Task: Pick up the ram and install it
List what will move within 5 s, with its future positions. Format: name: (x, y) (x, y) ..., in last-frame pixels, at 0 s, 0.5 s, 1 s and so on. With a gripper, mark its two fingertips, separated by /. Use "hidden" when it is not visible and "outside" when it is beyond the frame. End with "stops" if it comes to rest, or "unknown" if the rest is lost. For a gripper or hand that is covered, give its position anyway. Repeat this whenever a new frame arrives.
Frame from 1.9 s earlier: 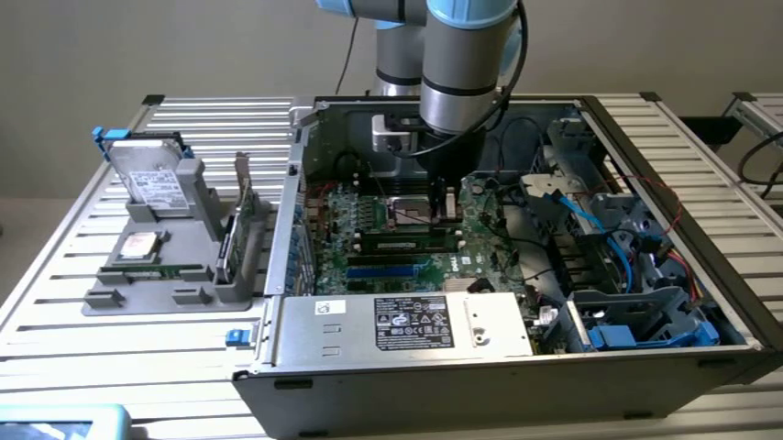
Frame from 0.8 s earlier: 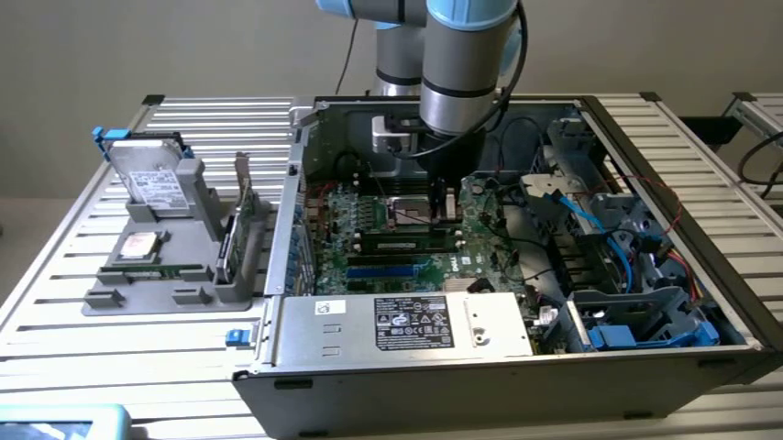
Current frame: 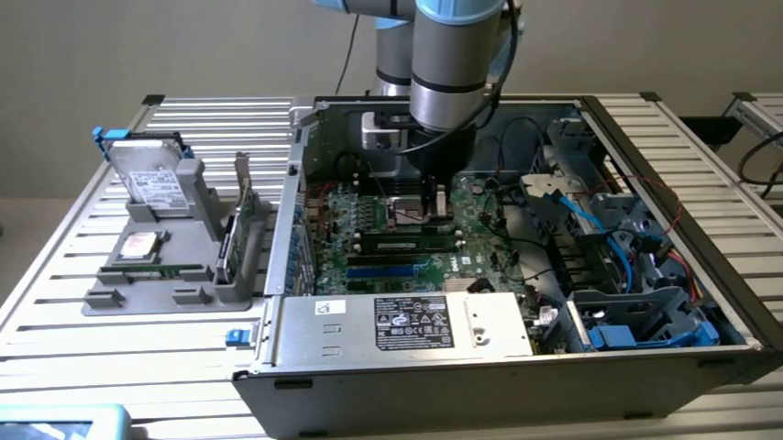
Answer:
gripper: (427, 234)/(427, 234) (412, 234)/(412, 235) (400, 235)/(400, 235) (396, 235)/(396, 236) (394, 236)/(394, 236) (394, 236)/(394, 236) (393, 236)/(393, 237) (394, 237)/(394, 238) (395, 236)/(395, 236) (397, 231)/(397, 231) (402, 230)/(402, 230)

